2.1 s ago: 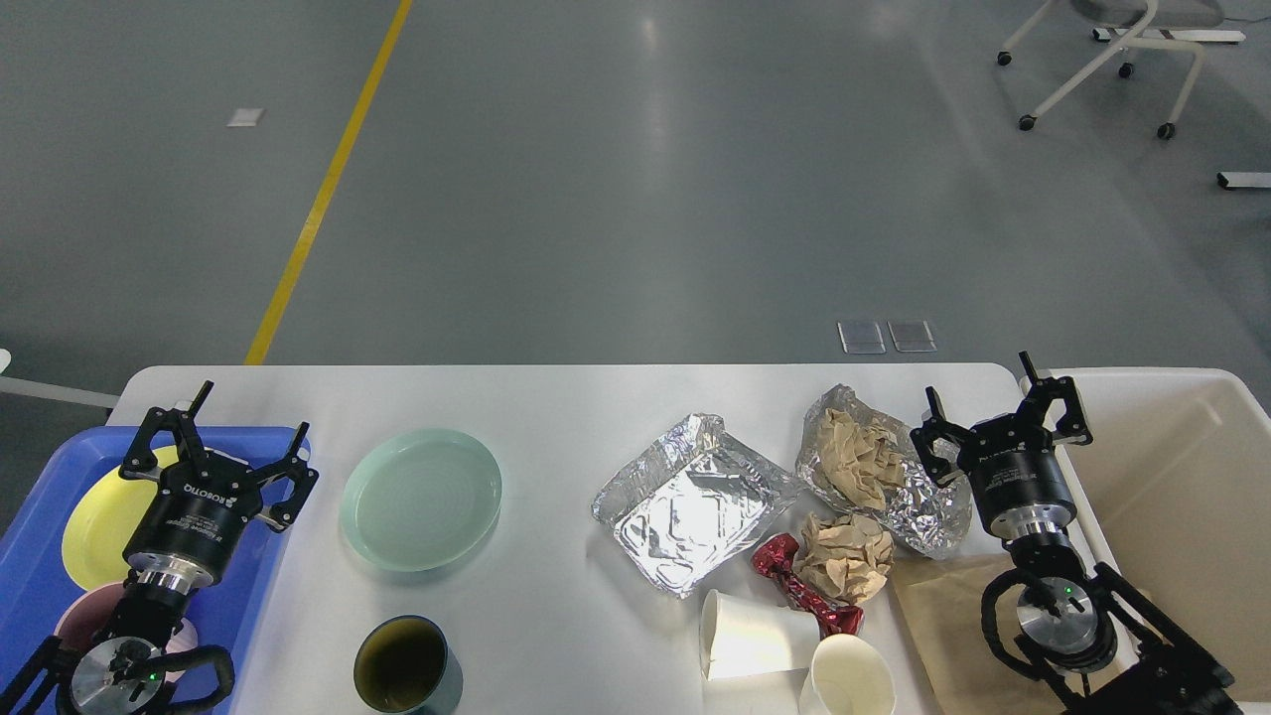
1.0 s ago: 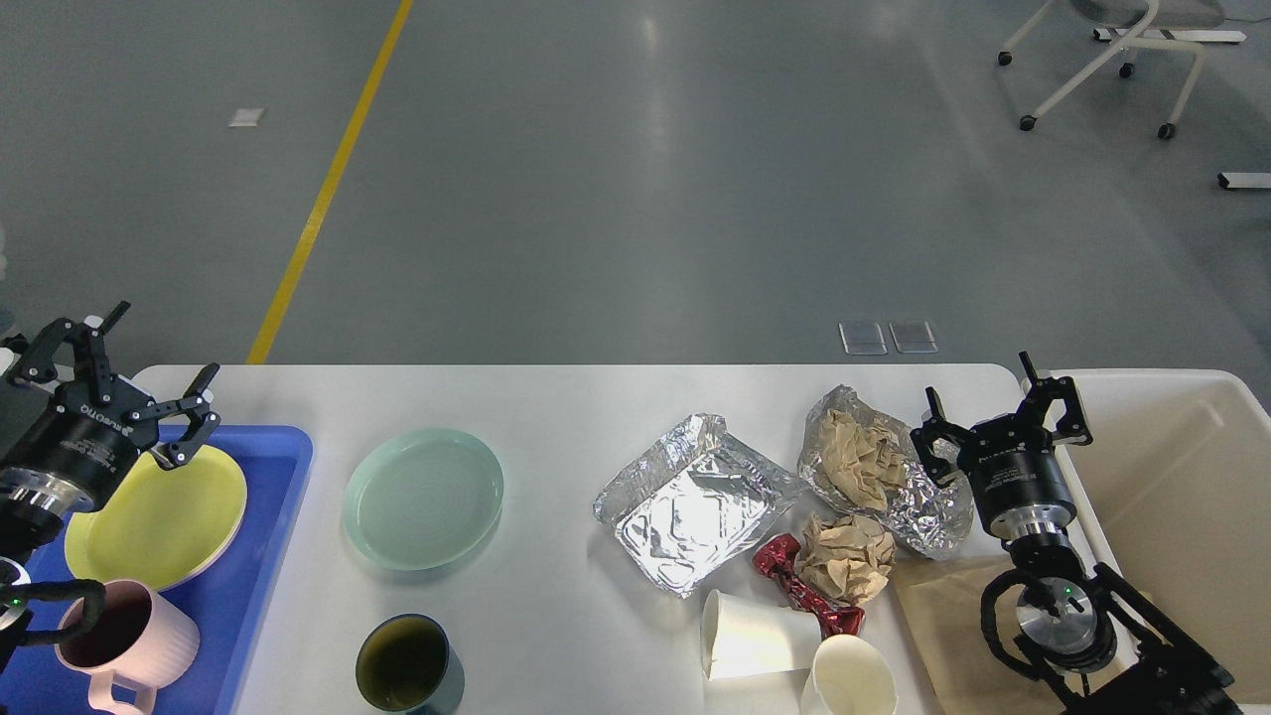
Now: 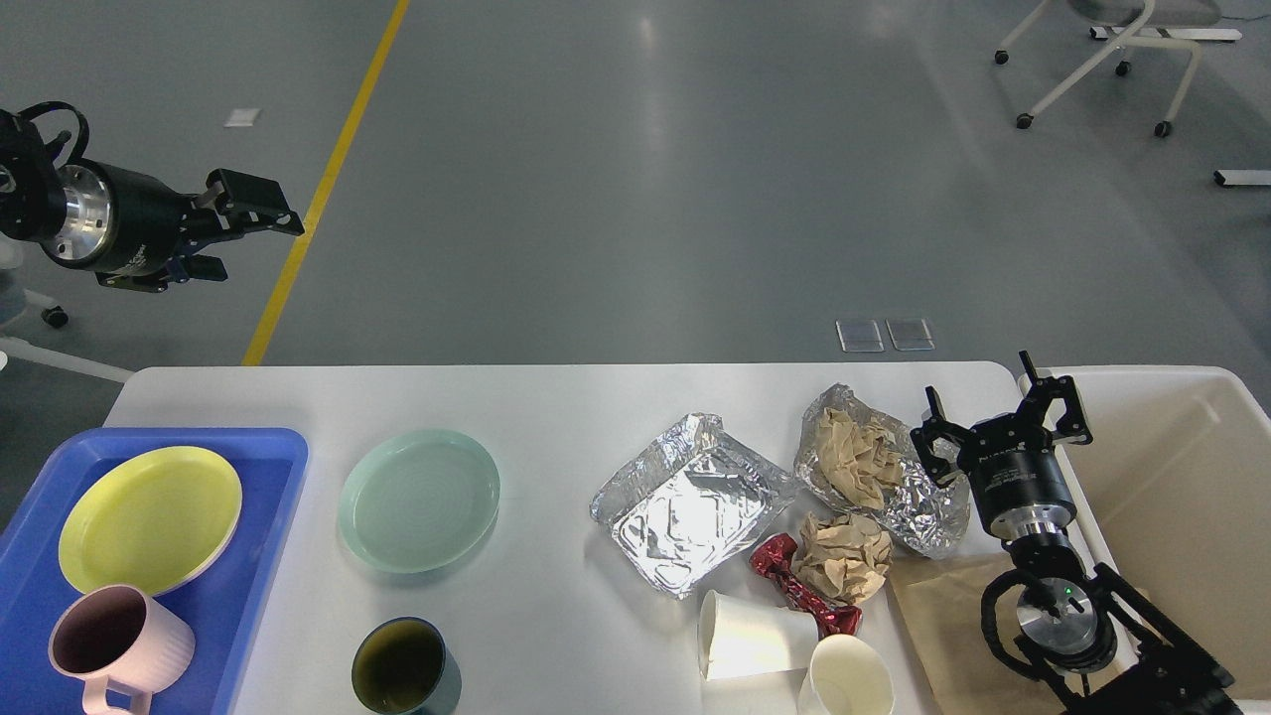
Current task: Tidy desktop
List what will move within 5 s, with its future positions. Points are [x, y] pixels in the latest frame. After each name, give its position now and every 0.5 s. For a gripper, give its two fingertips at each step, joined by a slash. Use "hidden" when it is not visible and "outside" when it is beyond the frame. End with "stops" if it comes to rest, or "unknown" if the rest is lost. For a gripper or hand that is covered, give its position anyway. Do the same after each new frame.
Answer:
dark teal mug: [407, 667] [407, 667] [407, 667] [407, 667] [407, 667] [407, 667] [407, 667] [407, 667] [401, 667] [369, 559] [317, 466]
robot's left gripper: [284, 208]/[223, 259] [392, 299]/[298, 298] [476, 390]/[356, 400] [475, 413]/[356, 423] [430, 557]/[331, 559] [402, 645]/[320, 632] [403, 667]/[335, 654] [372, 671]/[368, 670] [361, 666]/[361, 666] [331, 572]/[331, 572] [285, 470]/[285, 470]

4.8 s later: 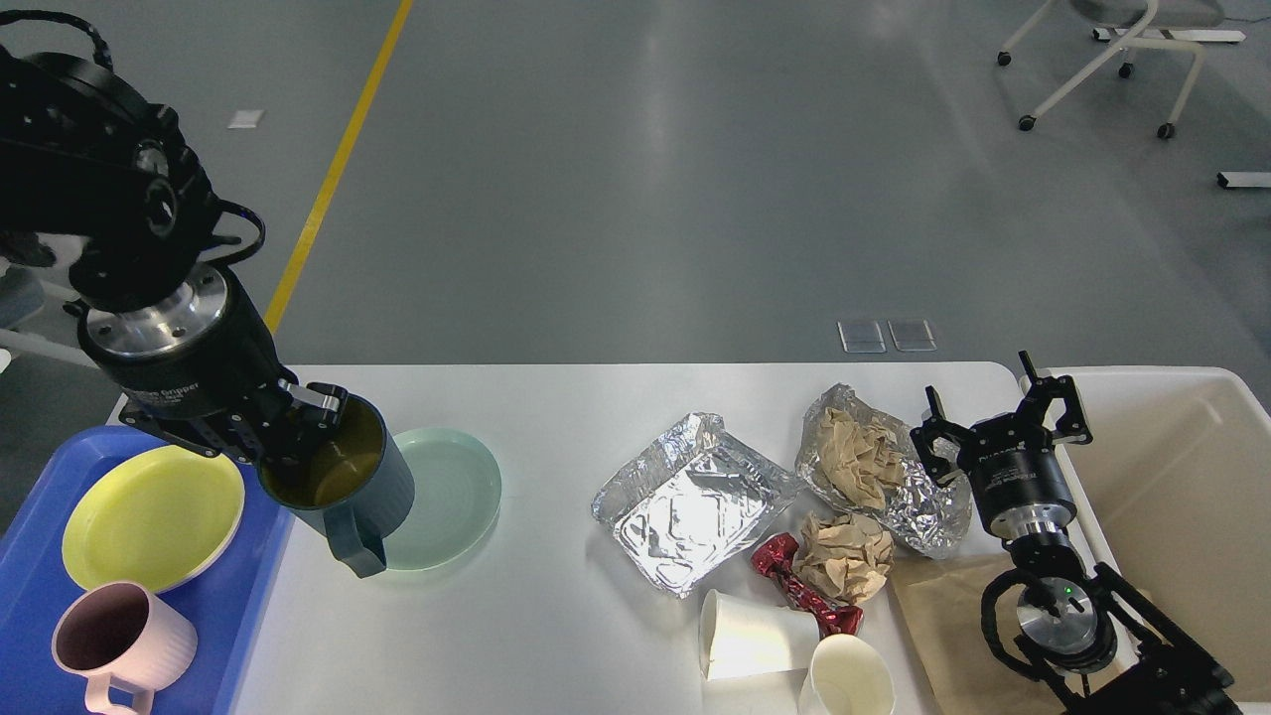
dark teal mug: [342, 473] [283, 458] [42, 506] hidden [4, 683] stops
robot's left gripper: [293, 478]/[293, 478] [252, 470]/[252, 470] [2, 494]/[2, 494] outside outside outside outside outside [76, 301]/outside [238, 337]/[93, 351] [324, 386]/[192, 407]

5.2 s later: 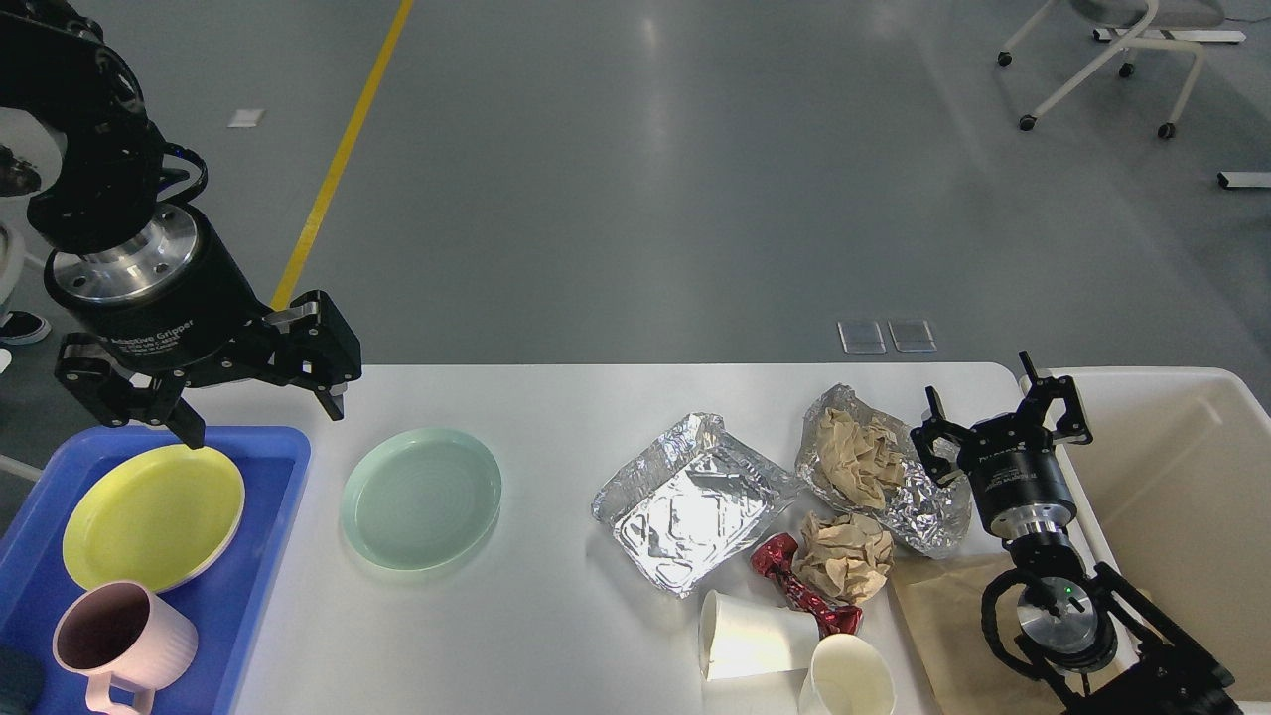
pale green plate: [421, 500] [421, 500] [421, 500] [421, 500] [421, 502] [421, 505] [423, 509] [441, 510] [401, 445] [355, 369] [287, 354]
robot's left gripper: [330, 405]/[205, 429] [370, 470]/[281, 505] [342, 521]/[265, 568] [368, 513]/[311, 560] [361, 532]/[328, 560] [356, 550]/[345, 560] [351, 560]/[351, 560] [360, 558]/[360, 558] [311, 490]/[311, 490] [287, 367]/[287, 367] [183, 386]/[183, 386]

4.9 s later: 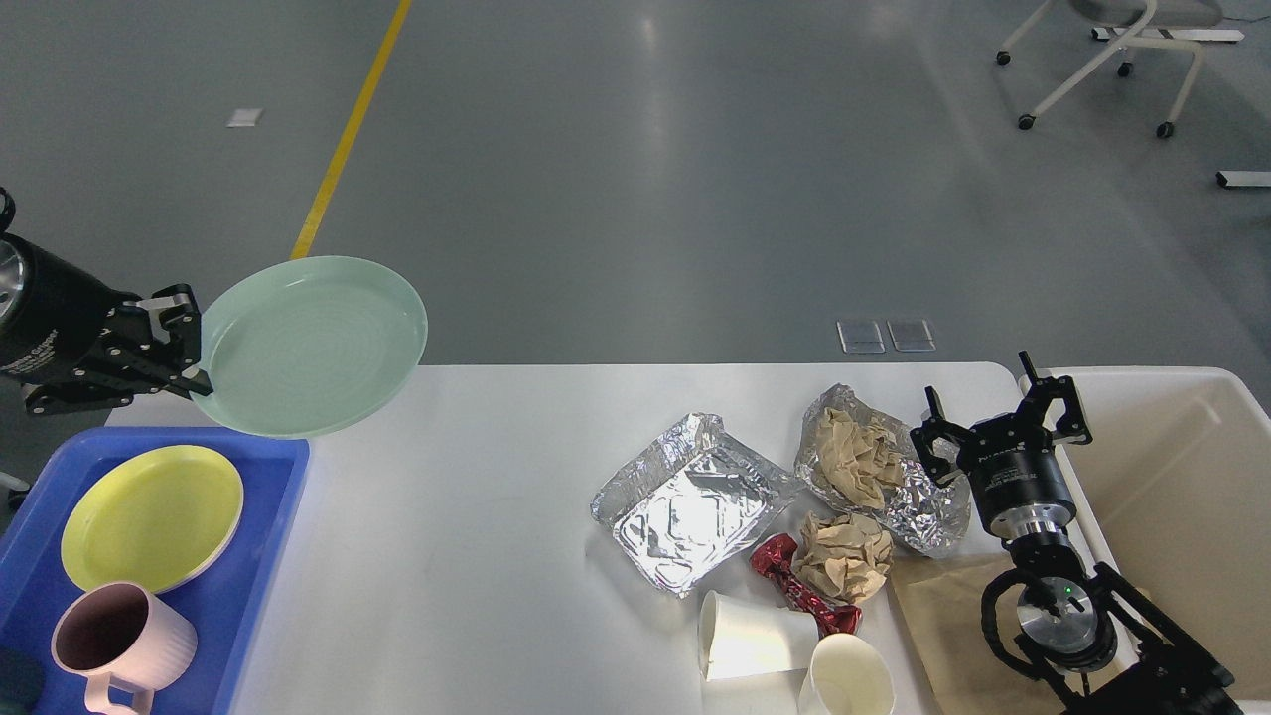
pale green plate: [310, 346] [151, 420] [114, 496] [156, 504] stops
robot's left gripper: [209, 384]/[209, 384] [48, 460]/[48, 460] [16, 542]/[16, 542] [69, 551]/[64, 555] [70, 503]/[10, 553] [28, 333]/outside [85, 85]/[117, 177] [141, 171]/[228, 225] [188, 296]/[274, 335] [195, 318]/[280, 355] [195, 309]/[285, 343]

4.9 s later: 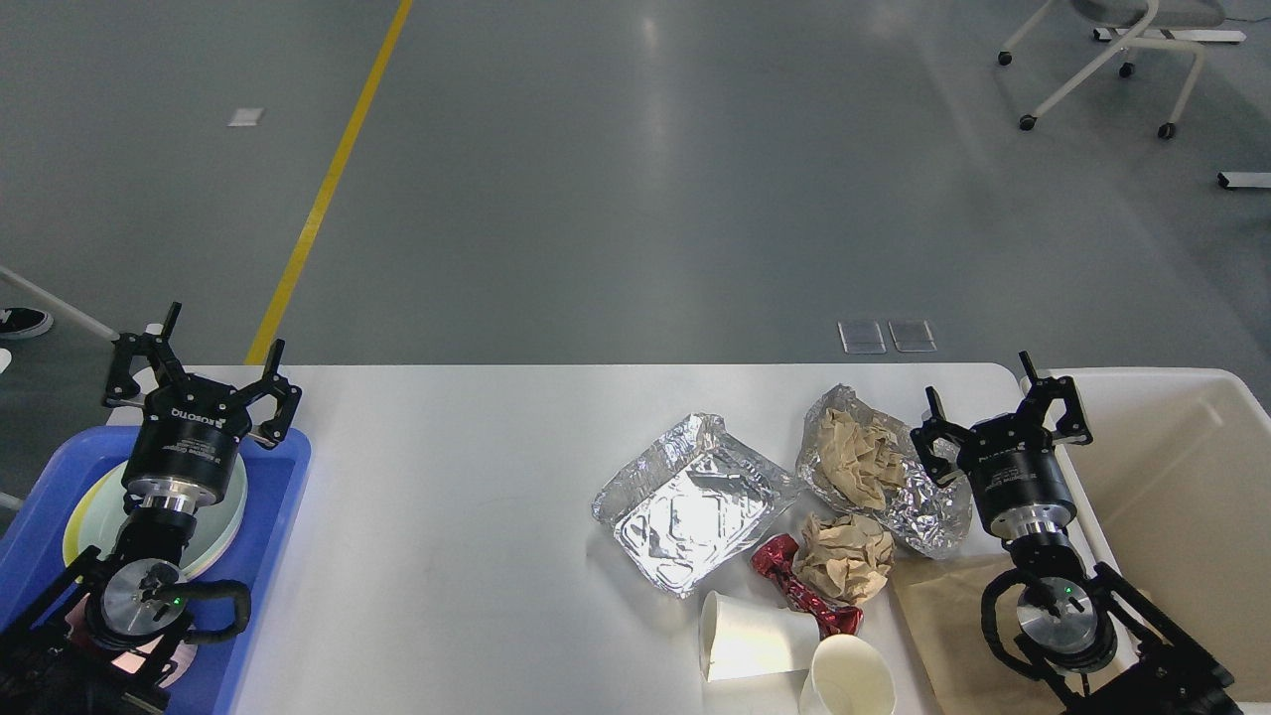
robot's left gripper: [185, 303]/[276, 338] [218, 322]/[306, 356] stops
robot's right gripper: [1024, 352]/[939, 384] [1023, 352]/[938, 384] [1024, 352]/[939, 384] [1024, 352]/[939, 384] [1030, 352]/[944, 382] [1061, 331]/[971, 360] [1030, 345]/[946, 379] [1025, 336]/[941, 372] [1066, 290]/[976, 334] [1030, 243]/[981, 324] [908, 305]/[960, 364]

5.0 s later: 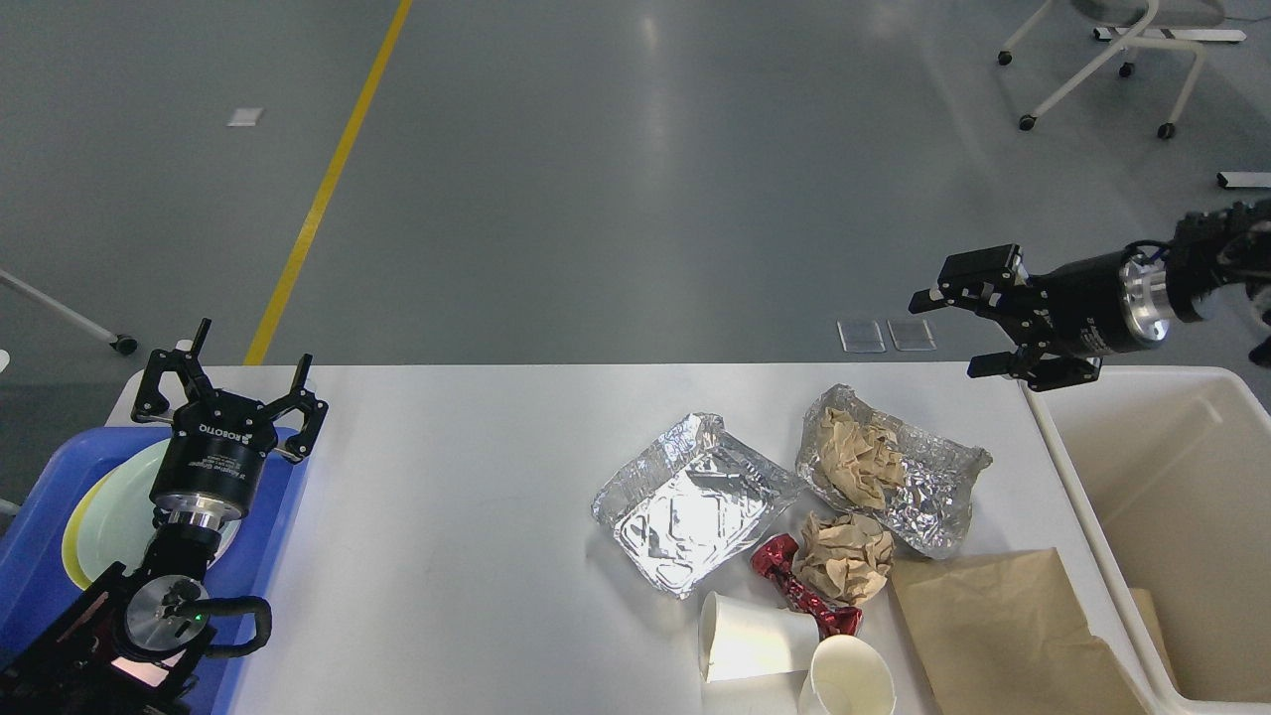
flat brown paper bag: [1011, 639] [1011, 639] [1011, 639] [1011, 639] [1011, 639] [1005, 642] [1011, 640] [1018, 641] [1061, 607] [1114, 562] [1143, 506]
robot's right gripper: [915, 304]/[961, 366] [924, 396]/[1031, 409] [927, 423]/[1046, 422] [981, 505]/[1085, 502] [1024, 598]/[1117, 597] [999, 659]/[1085, 660] [1016, 655]/[1037, 655] [1033, 664]/[1033, 664] [1076, 651]/[1076, 651] [1148, 560]/[1148, 560] [1145, 494]/[1145, 494]

